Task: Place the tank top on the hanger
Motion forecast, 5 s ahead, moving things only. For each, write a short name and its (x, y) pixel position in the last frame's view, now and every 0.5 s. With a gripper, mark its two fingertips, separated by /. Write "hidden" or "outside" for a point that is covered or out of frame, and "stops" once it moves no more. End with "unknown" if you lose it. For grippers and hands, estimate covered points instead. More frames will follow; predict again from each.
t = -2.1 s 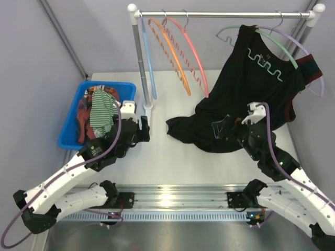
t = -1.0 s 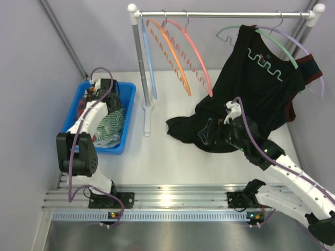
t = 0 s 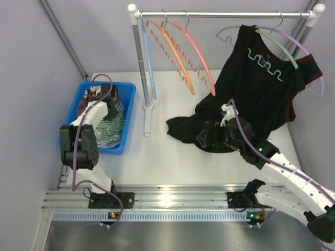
green and white striped tank top: (109, 124) (110, 117) (121, 116) (141, 135) (148, 151) (149, 152) (149, 152) (149, 151) (149, 151) (152, 153) (155, 153)
robot's left gripper: (111, 119)/(111, 119) (105, 96)/(105, 96) (106, 70)/(106, 70) (144, 119)/(144, 119) (135, 134)/(141, 133) (104, 132)/(111, 127) (100, 137)/(107, 132) (105, 138)/(110, 135) (115, 123)/(115, 123) (135, 123)/(135, 123) (163, 136)/(163, 136)
robot's right gripper: (198, 137)/(214, 135) (198, 135)/(215, 132) (197, 130)/(215, 127) (200, 130)/(218, 128) (200, 132)/(217, 131) (198, 133)/(216, 132) (198, 136)/(215, 134) (198, 137)/(215, 136) (198, 137)/(215, 136) (193, 134)/(208, 133) (179, 138)/(187, 134)

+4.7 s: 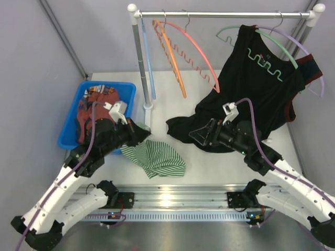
green and white striped tank top: (154, 155) (156, 153) (161, 155) (165, 157) (167, 157) stops
pink hanger: (192, 53) (191, 53) (190, 54) (190, 54) (190, 54) (189, 54) (189, 54) (189, 54) (190, 54) (193, 50) (200, 55)
robot's left gripper: (150, 132)/(150, 132) (172, 141)/(172, 141) (197, 155)/(198, 155) (191, 156)/(199, 158) (174, 151)/(182, 154) (160, 141)/(170, 144) (151, 140)/(161, 143) (148, 139)/(158, 142) stops
robot's right gripper: (190, 133)/(199, 132) (179, 141)/(186, 138) (212, 137)/(221, 137) (210, 137)/(222, 137) (217, 96)/(236, 93) (195, 50)/(214, 43) (186, 58)/(199, 52) (185, 59)/(196, 54) (190, 57)/(192, 56) (191, 54)/(192, 53) (197, 51)/(199, 50)

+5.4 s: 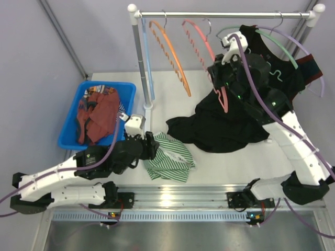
green and white striped tank top: (168, 158) (168, 158) (168, 158) (167, 158) (167, 158) (167, 158) (166, 157) (165, 156) (165, 155) (163, 152) (163, 153)
pink hanger: (207, 62) (216, 114) (215, 139) (212, 148) (211, 151) (210, 154) (207, 157) (203, 155) (198, 149) (195, 144) (189, 146)
robot's left gripper: (147, 141)/(158, 144) (135, 146)/(144, 146) (140, 150)/(147, 151) (139, 146)/(144, 147) (139, 143)/(143, 144) (138, 144)/(142, 145) (140, 139)/(140, 139) (144, 133)/(144, 133) (145, 132)/(145, 132) (149, 132)/(149, 132) (145, 125)/(145, 125)
robot's right gripper: (209, 68)/(211, 67) (227, 122)/(228, 121) (221, 150)/(222, 149) (218, 153)/(219, 152) (217, 157)/(218, 156) (217, 158)/(218, 157) (215, 163)/(215, 162) (210, 159)/(211, 157) (205, 156)/(206, 155) (205, 148)/(206, 148) (199, 159)/(199, 157)

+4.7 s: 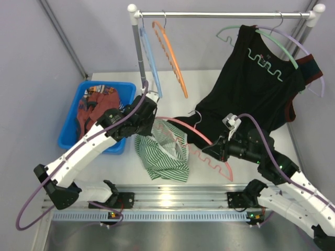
pink hanger: (193, 143) (186, 150) (175, 146) (170, 143) (162, 143) (158, 144) stops
robot's left gripper: (148, 129)/(148, 129) (145, 125)/(145, 125) (150, 130)/(150, 130) (151, 132)/(151, 132) (142, 127)/(142, 127) (135, 122)/(142, 125) (145, 132)/(152, 135) (153, 132)/(159, 136) (157, 130)/(163, 134) (162, 130)/(164, 131) (162, 130)/(162, 130)
robot's right gripper: (202, 149)/(203, 148) (198, 159)/(198, 157) (189, 154)/(189, 153) (183, 149)/(184, 147) (176, 151)/(177, 149) (173, 153)/(174, 151) (171, 154)/(172, 152) (170, 154)/(171, 153) (169, 153)/(170, 152) (168, 153)/(169, 151) (168, 150)/(170, 147)

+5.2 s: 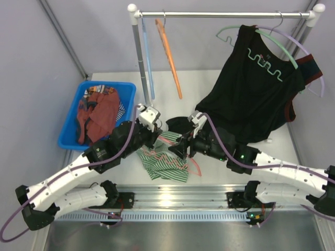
pink hanger: (158, 145) (156, 144) (155, 144) (153, 143) (149, 140) (145, 137) (142, 135) stops
robot's left gripper: (161, 130)/(161, 130) (159, 130)/(159, 130) (158, 130)/(158, 130) (158, 128)/(158, 128) (154, 126)/(154, 126) (146, 120)/(146, 120) (142, 117)/(142, 117) (141, 117)/(141, 117) (139, 116)/(139, 116) (137, 114)/(137, 114) (136, 115)/(136, 115)
robot's right gripper: (169, 147)/(176, 140) (193, 138)/(197, 137) (185, 156)/(190, 154) (180, 157)/(183, 157) (183, 157)/(183, 157) (193, 150)/(193, 150) (199, 147)/(199, 147) (200, 147)/(200, 147) (201, 145)/(200, 145) (195, 145)/(195, 145) (191, 148)/(191, 148)

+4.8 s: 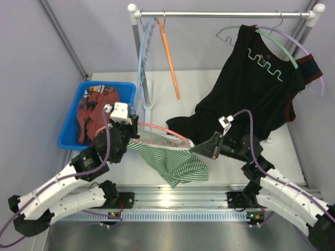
pink hanger: (142, 133) (142, 133) (142, 134) (142, 135) (142, 136) (142, 136) (143, 136) (145, 137) (146, 138) (149, 138) (152, 141)
robot's left gripper: (136, 115)/(137, 115) (136, 115)/(136, 115) (139, 117)/(139, 117) (139, 118)/(140, 118) (140, 119)/(141, 119) (141, 119)/(141, 119) (142, 119)/(142, 119) (143, 120)/(143, 120) (145, 121)/(146, 121) (148, 121)/(148, 121) (155, 124)/(155, 124)
robot's right gripper: (191, 149)/(191, 149) (191, 144)/(191, 144) (187, 139)/(187, 139) (187, 137)/(187, 137) (196, 141)/(197, 141) (199, 135)/(203, 134) (188, 143)/(193, 141) (192, 142)/(192, 142) (186, 139)/(186, 139) (177, 142)/(177, 141) (176, 140)/(181, 136)

